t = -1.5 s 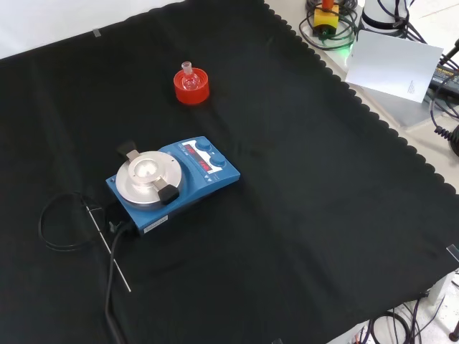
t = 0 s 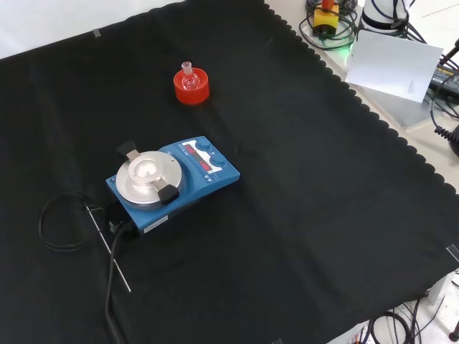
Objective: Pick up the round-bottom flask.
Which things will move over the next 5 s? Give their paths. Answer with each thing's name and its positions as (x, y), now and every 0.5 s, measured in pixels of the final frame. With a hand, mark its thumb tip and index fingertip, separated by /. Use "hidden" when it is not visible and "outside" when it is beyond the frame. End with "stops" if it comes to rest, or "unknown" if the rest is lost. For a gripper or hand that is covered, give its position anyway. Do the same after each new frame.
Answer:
white five-fingered robot hand: outside outside (213, 24)/(173, 14) (210, 49)/(171, 40) (207, 57)/(168, 49) (204, 61)/(168, 55) (202, 66)/(169, 60) (200, 69)/(169, 65) (198, 71)/(170, 66) (196, 73)/(171, 68) (195, 74)/(174, 69)

